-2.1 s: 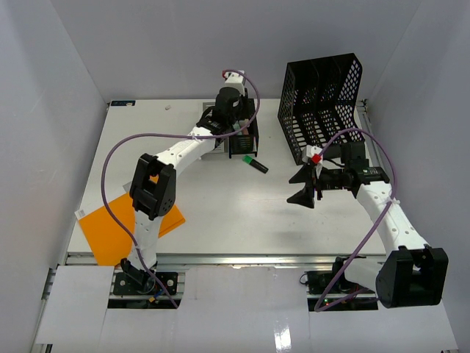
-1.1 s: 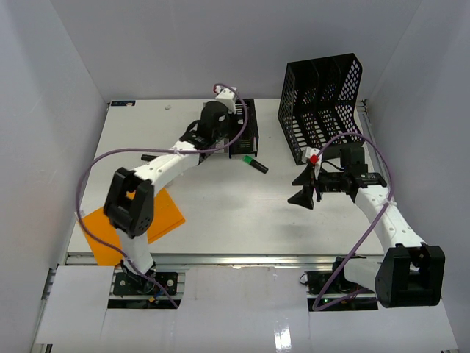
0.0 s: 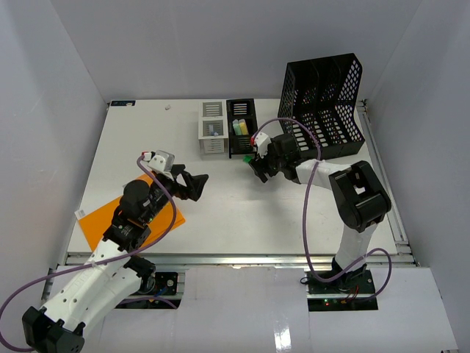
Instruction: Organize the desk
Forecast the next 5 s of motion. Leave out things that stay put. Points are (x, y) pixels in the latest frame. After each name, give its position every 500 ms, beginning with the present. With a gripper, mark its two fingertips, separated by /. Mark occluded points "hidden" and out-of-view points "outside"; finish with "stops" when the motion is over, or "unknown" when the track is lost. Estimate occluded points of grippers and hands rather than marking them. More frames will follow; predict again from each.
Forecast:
green-capped black highlighter: (256, 164) (256, 164) (256, 166) (256, 175) (252, 185) (248, 191) hidden hidden hidden (235, 105) (246, 110)
robot's left gripper: (185, 165)/(207, 174) (186, 166)/(207, 175) (187, 166)/(208, 175) (208, 187)/(223, 187) (229, 185)/(237, 176) (245, 185)/(248, 181) (247, 183)/(249, 181) (232, 119)/(235, 118) (233, 94)/(237, 93) (227, 98)/(240, 96) (196, 87)/(216, 81)
robot's right gripper: (256, 173)/(269, 159) (256, 166)/(264, 159) (259, 169)/(263, 165) (264, 184)/(267, 180) (259, 194)/(261, 189) (256, 198)/(258, 193) (259, 212)/(262, 191) (276, 207)/(278, 183) (278, 205)/(281, 181) (278, 207)/(280, 183) (281, 205)/(285, 182)

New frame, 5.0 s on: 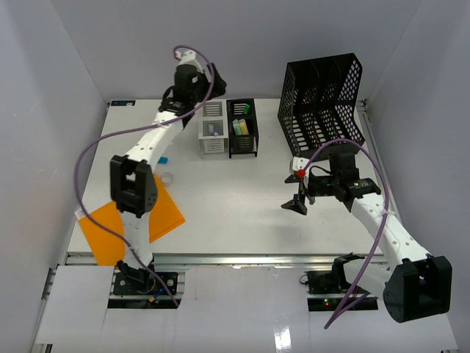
blue-capped black highlighter: (154, 159) (154, 159) (155, 158) (156, 157) (160, 154) (161, 154) (167, 140) (189, 112) (221, 96) (237, 106) (239, 107)
robot's left gripper: (203, 88)/(223, 82) (126, 141)/(136, 123) (139, 161)/(148, 147) (147, 156)/(152, 149) (151, 155)/(158, 147) (154, 153)/(159, 149) (161, 140)/(165, 136) (178, 89)/(184, 87) (223, 82)/(229, 82) (238, 86)/(244, 87) (236, 92)/(246, 94)

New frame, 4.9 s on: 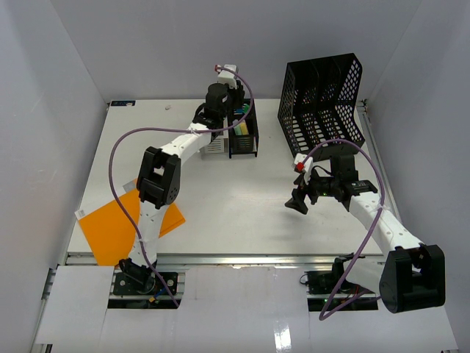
clear tape roll: hidden (167, 179) (167, 179) hidden (167, 179) (167, 179) (167, 183) (171, 152) hidden hidden hidden
robot's left gripper: (237, 90)/(244, 91) (228, 94)/(244, 96) (177, 145)/(188, 140) (167, 181)/(176, 176) (167, 170)/(173, 167) (166, 171)/(171, 169) (171, 182)/(171, 182) (175, 147)/(175, 147) (204, 96)/(204, 96) (214, 98)/(215, 98) (212, 104)/(221, 101)

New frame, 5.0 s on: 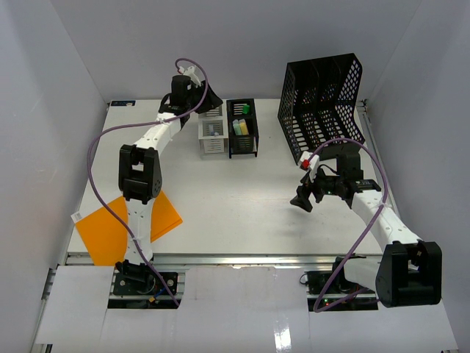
orange folder: (126, 222) (126, 222) (126, 222) (126, 222) (126, 222) (126, 222) (124, 224) (125, 225) (133, 221) (155, 211) (173, 211)
robot's left gripper: (213, 104)/(222, 101) (196, 109)/(208, 105) (151, 161)/(173, 158) (129, 181)/(153, 175) (121, 186)/(145, 178) (121, 186)/(145, 179) (121, 186)/(145, 179) (121, 186)/(145, 179) (122, 186)/(145, 179) (124, 186)/(148, 178) (156, 179)/(178, 175)
robot's right gripper: (290, 201)/(300, 182) (290, 201)/(300, 182) (258, 211)/(260, 188) (188, 195)/(195, 182) (165, 192)/(175, 185) (162, 209)/(169, 204) (168, 213)/(169, 213) (168, 214)/(169, 213) (176, 210)/(176, 210) (193, 190)/(193, 190) (210, 193)/(210, 192)

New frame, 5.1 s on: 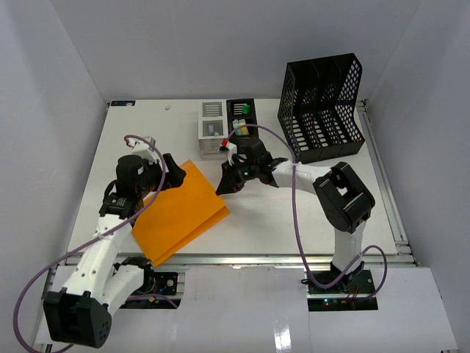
orange folder: (177, 211) (187, 214) (193, 213) (194, 213) (193, 213) (192, 214) (191, 215) (188, 216) (185, 218) (189, 217) (199, 215)
robot's left gripper: (163, 175)/(184, 172) (168, 170)/(188, 172) (166, 173)/(187, 176) (166, 173)/(186, 177) (165, 173)/(186, 177) (165, 173)/(186, 177) (165, 173)/(186, 177) (165, 173)/(186, 177) (165, 173)/(186, 177) (169, 175)/(189, 178) (182, 166)/(197, 169)
robot's right gripper: (217, 193)/(217, 192) (230, 194)/(231, 193) (238, 192)/(238, 192) (235, 196)/(237, 195) (233, 195)/(235, 194) (231, 193)/(233, 193) (231, 197)/(233, 197) (227, 199)/(229, 199) (226, 199)/(226, 199) (230, 197)/(231, 197) (242, 193)/(242, 192)

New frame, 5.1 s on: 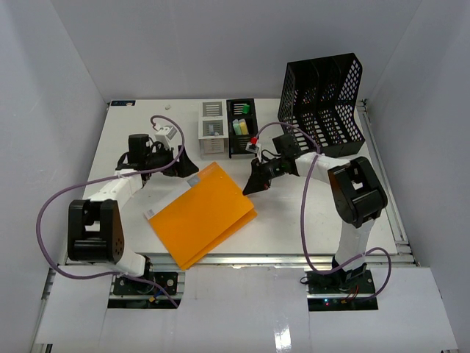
orange folder: (201, 215) (206, 213) (209, 211) (211, 210) (212, 208) (215, 205) (227, 192) (240, 178) (249, 174) (253, 174) (252, 171)
robot's left gripper: (183, 166)/(198, 169) (192, 167)/(203, 171) (196, 175)/(201, 176) (209, 182)/(209, 182) (212, 188)/(212, 188) (206, 174)/(207, 175) (210, 157)/(211, 158) (219, 153)/(220, 154) (228, 151)/(228, 152) (231, 151)/(231, 153) (228, 149)/(228, 151)
robot's right gripper: (243, 193)/(243, 193) (249, 192)/(249, 192) (252, 190)/(252, 189) (252, 191)/(252, 190) (254, 189)/(254, 187) (276, 168)/(284, 149) (288, 186)/(297, 168) (285, 171)/(294, 157) (279, 167)/(285, 151) (276, 171)/(275, 169) (274, 168)/(274, 165)

